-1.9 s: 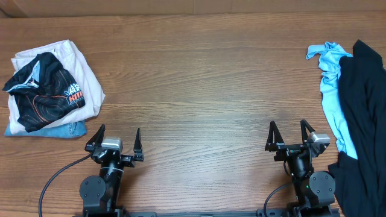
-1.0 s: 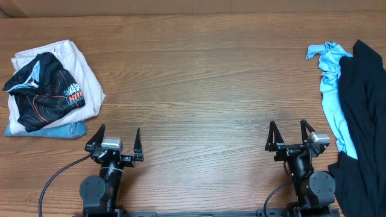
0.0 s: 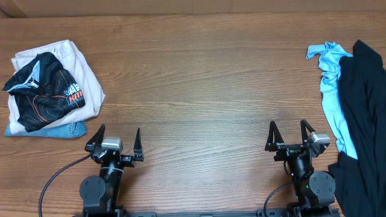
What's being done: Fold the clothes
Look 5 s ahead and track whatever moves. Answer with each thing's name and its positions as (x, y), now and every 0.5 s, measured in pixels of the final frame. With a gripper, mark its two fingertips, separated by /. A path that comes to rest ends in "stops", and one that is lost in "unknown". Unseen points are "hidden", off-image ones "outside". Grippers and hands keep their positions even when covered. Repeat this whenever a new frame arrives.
black t-shirt: (366, 133) (366, 133) (366, 133) (366, 133) (366, 133) (366, 133) (366, 133) (366, 133) (362, 127) (352, 112) (308, 107)
light blue shirt: (344, 105) (344, 105) (344, 105) (344, 105) (344, 105) (344, 105) (344, 105) (344, 105) (344, 108) (346, 116) (321, 116)
robot's left gripper: (106, 126)/(138, 129) (106, 126)/(138, 129) (106, 126)/(138, 128) (98, 126)/(132, 127) (97, 120)/(131, 117) (100, 119)/(132, 114) stops
robot's right gripper: (271, 123)/(301, 121) (272, 123)/(301, 121) (272, 123)/(301, 121) (287, 119)/(318, 123) (285, 111)/(317, 120) (308, 120)/(332, 143) (337, 140)/(350, 168) (345, 155)/(350, 172) (347, 160)/(347, 160) (325, 97)/(325, 97) (239, 100)/(239, 100)

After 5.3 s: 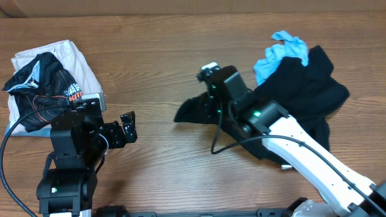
black t-shirt: (277, 105) (271, 112) (274, 116) (274, 118) (261, 107) (234, 91) (215, 90) (196, 88) (208, 99) (270, 103) (274, 104)
light blue shirt: (302, 115) (299, 118) (300, 122) (300, 124) (296, 125) (285, 125) (271, 123) (255, 122) (268, 120) (337, 108) (340, 108)
robot's left gripper: (100, 119)/(132, 114) (102, 119)/(134, 114) (152, 112)/(177, 109) (191, 127)/(212, 119) (202, 113)/(202, 113) (157, 74)/(157, 74) (119, 53)/(119, 53) (110, 55)/(111, 54) (108, 58)/(112, 56) (112, 63)/(117, 61) (182, 106)/(199, 103)
robot's right gripper: (199, 98)/(199, 98) (184, 92)/(209, 81) (258, 73)/(294, 78) (292, 82)/(325, 98) (291, 86)/(324, 101) (278, 100)/(308, 112) (262, 118)/(292, 122) (246, 130)/(267, 130) (274, 116)/(274, 116) outside outside

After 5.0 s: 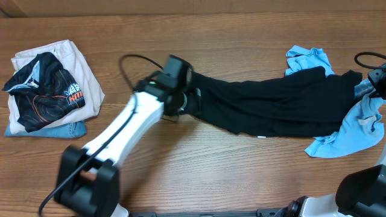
black t-shirt: (274, 104) (274, 104) (214, 81) (193, 80) stops
light blue shirt: (340, 108) (340, 108) (324, 108) (323, 112) (323, 112) (323, 112) (329, 114) (337, 116) (345, 118) (347, 115) (349, 113)
robot's left gripper: (182, 106)/(199, 103) (203, 112)/(204, 112) (129, 52)/(129, 52) (129, 67)/(144, 60) (133, 86)/(153, 79) (134, 86)/(155, 79) (134, 86)/(155, 79) (133, 89)/(155, 81) (124, 97)/(149, 90) (168, 105)/(185, 98) (185, 113)/(202, 104)
robot's right gripper: outside outside outside outside (305, 78)/(317, 81) (288, 100)/(306, 105) (319, 89)/(320, 90) (369, 70)/(381, 81) (305, 73)/(320, 79) (274, 79)/(289, 83) (274, 80)/(289, 84)

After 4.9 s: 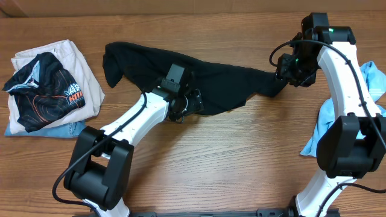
black t-shirt: (193, 80) (192, 81) (185, 92) (184, 92) (183, 92) (185, 89) stops
robot's left gripper: (184, 112)/(201, 104) (195, 112)/(195, 112) (154, 100)/(155, 100) (131, 110)/(131, 110) (130, 102)/(131, 102) (140, 80)/(147, 78) (132, 87)/(152, 84) (132, 96)/(150, 90) (137, 95)/(151, 88) (143, 94)/(150, 90) (142, 92)/(148, 89)
robot's right gripper: (274, 80)/(289, 83) (275, 81)/(290, 85) (272, 93)/(289, 97) (266, 94)/(280, 99) (266, 98)/(279, 106) (266, 100)/(279, 107) (267, 101)/(280, 108) stops

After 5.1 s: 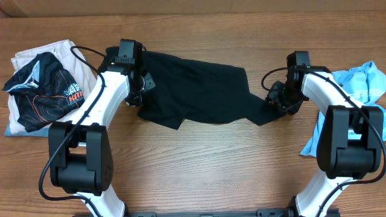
black t-shirt: (185, 89) (183, 89) (180, 89) (178, 89) (176, 90) (174, 90) (173, 90) (173, 90) (173, 85) (174, 80) (180, 85)
robot's left gripper: (143, 91)/(146, 89) (142, 92)/(142, 92) (136, 88)/(136, 88) (116, 97)/(116, 97) (116, 99)/(116, 99) (116, 98)/(116, 98) (116, 98)/(116, 98) (116, 98)/(116, 98) (116, 98)/(116, 98) (107, 83)/(107, 82) (50, 80)/(50, 80)
robot's right gripper: (269, 102)/(282, 110) (279, 105)/(293, 113) (278, 109)/(292, 120) (271, 113)/(282, 126) (265, 117)/(276, 128) (271, 122)/(285, 127) (265, 124)/(276, 127) (266, 124)/(277, 126) (271, 126)/(272, 126) (291, 87)/(291, 87) (351, 65)/(351, 65)

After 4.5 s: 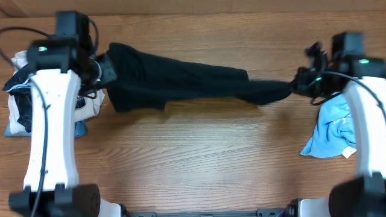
black t-shirt: (174, 80) (180, 85) (187, 91) (199, 38) (201, 32) (202, 68) (202, 84) (200, 94) (200, 95) (204, 94) (204, 94)
robot's left gripper: (107, 83)/(107, 82) (50, 80)/(50, 80) (48, 60)/(48, 59) outside (98, 45)/(98, 45) (137, 116)/(137, 116) (138, 152)/(138, 152) (132, 159)/(132, 159) (130, 147)/(130, 147) (131, 114)/(131, 114) (132, 120)/(132, 120)
robot's right gripper: (291, 87)/(291, 87) (351, 65)/(351, 65) (349, 39)/(349, 39) outside (321, 44)/(321, 44) (290, 117)/(291, 117) (290, 127)/(290, 127) (295, 131)/(295, 131) (298, 126)/(300, 127) (295, 113)/(296, 113) (289, 140)/(295, 143)

